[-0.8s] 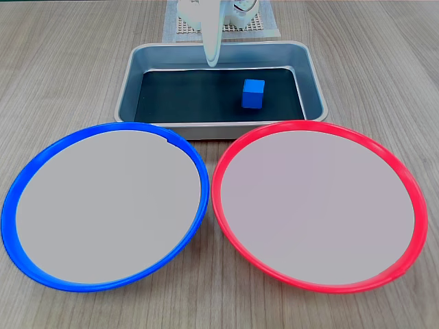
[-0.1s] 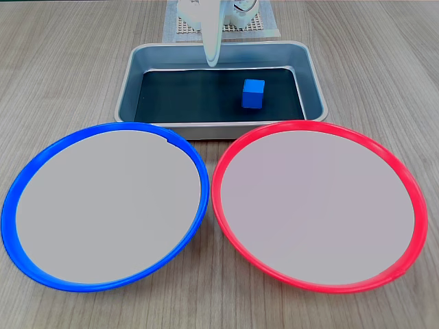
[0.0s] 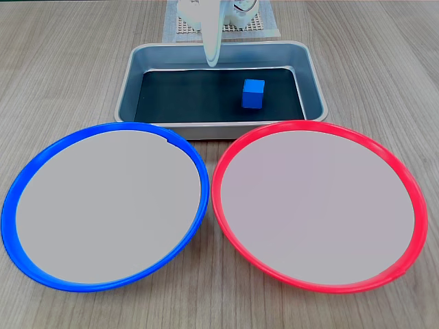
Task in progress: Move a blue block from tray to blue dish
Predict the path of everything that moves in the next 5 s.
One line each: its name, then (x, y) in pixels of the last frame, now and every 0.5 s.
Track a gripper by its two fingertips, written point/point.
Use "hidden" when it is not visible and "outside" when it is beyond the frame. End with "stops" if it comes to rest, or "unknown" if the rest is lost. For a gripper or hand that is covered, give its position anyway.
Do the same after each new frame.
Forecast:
blue block: (253, 94) (253, 94) (253, 94) (253, 94) (240, 92) (197, 133) (154, 175) (110, 216) stops
white robot gripper: (212, 66)/(212, 62) (198, 48)/(204, 41) (219, 45)/(250, 49) (227, 93)/(281, 95) (227, 95)/(252, 98) (186, 130)/(223, 131) (145, 165)/(193, 164) (104, 199)/(163, 197) (170, 119)/(196, 115) (219, 59)/(218, 54) (210, 68)/(209, 63)

